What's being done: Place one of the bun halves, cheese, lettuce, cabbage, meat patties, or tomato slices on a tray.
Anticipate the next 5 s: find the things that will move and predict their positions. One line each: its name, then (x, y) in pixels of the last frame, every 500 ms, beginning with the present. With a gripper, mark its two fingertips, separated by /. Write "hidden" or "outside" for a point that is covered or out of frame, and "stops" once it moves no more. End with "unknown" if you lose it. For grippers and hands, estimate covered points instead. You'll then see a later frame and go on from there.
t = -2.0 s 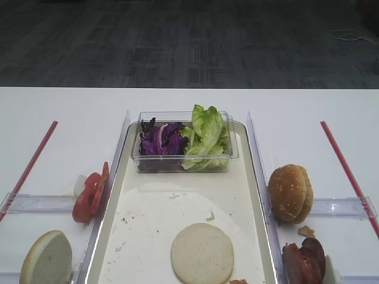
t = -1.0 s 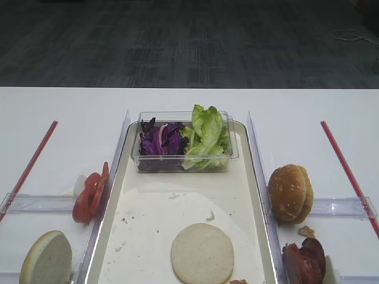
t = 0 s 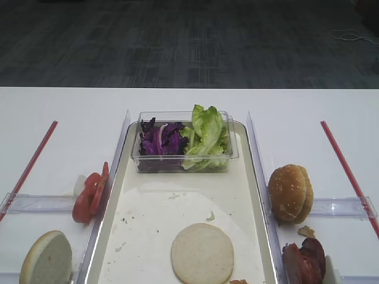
robot's right gripper: outside outside outside outside outside outside (365, 136)/outside (340, 116)/(365, 115) (326, 111)/(348, 111) (314, 106)/(336, 105) (306, 104)/(327, 104)

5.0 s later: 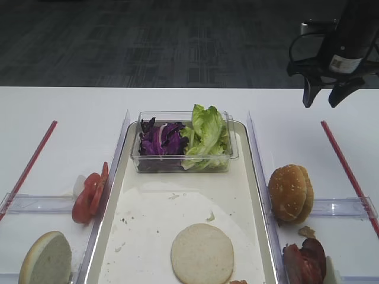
green lettuce leaf: (206, 131) (206, 131) (207, 131) (207, 131) (208, 134) (208, 135) (207, 135) (207, 133) (204, 125) (200, 112) (198, 108)
robot's right gripper: (306, 104)/(327, 104) (259, 101)/(279, 100) (229, 109)/(248, 108) (207, 127)/(227, 126) (202, 140)/(222, 139) (204, 142)/(220, 142) (210, 142)/(214, 141) (211, 141)/(213, 141) (208, 128)/(210, 127) (206, 107)/(208, 107) (203, 107)/(205, 107)

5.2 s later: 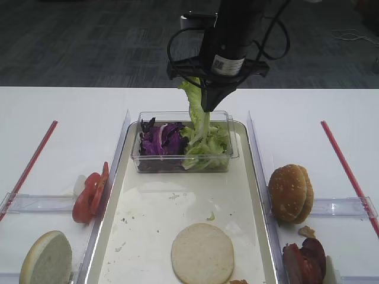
green lettuce leaf: (198, 108) (218, 138) (235, 166) (248, 189) (250, 211) (230, 232) (210, 250) (206, 255) (201, 255) stops
robot's right gripper: (206, 108)/(207, 108) (222, 128)/(224, 128) (250, 171)/(252, 170) (266, 201)/(268, 201) (260, 198)/(262, 197) (234, 231)/(236, 230) (213, 242)/(215, 241) (212, 253)/(214, 252) (203, 247)/(205, 246) (204, 251)/(206, 250) (203, 253)/(207, 251)

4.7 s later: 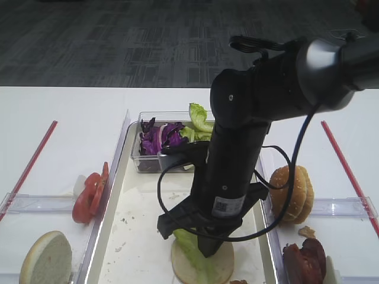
green lettuce leaf: (198, 256) (198, 255) (197, 253) (197, 250) stops
robot's right gripper: (204, 253)/(206, 252) (199, 257)/(213, 250) (193, 259)/(218, 247) (188, 209)/(214, 198) (177, 149)/(204, 141) (200, 134)/(226, 129) (255, 110)/(280, 108) (312, 106)/(338, 106) (336, 104)/(362, 104) (350, 118)/(378, 118) outside

